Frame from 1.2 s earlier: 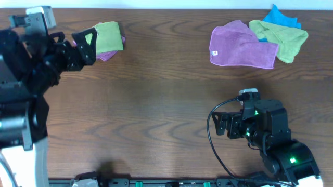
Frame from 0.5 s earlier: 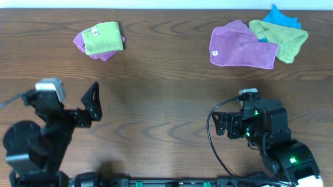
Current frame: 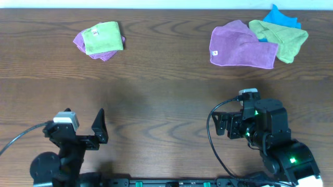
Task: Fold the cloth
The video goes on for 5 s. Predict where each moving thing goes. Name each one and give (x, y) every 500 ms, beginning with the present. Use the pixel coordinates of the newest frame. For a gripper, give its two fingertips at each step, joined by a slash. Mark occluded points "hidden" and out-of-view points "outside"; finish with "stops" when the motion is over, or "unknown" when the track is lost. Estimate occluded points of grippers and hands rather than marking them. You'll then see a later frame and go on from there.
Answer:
robot's left gripper: (71, 108)/(102, 109) (68, 120)/(97, 116) (71, 127)/(100, 123) (77, 128)/(104, 125) (80, 134)/(107, 132) (81, 137)/(107, 135) stops
robot's right gripper: (213, 114)/(239, 111) (213, 114)/(239, 111) (213, 114)/(239, 111) (213, 114)/(239, 111) (213, 114)/(239, 111) (213, 114)/(239, 111) (213, 114)/(239, 111) (227, 113)/(255, 113) (236, 124)/(263, 127) (233, 127)/(259, 127) (232, 128)/(259, 127)

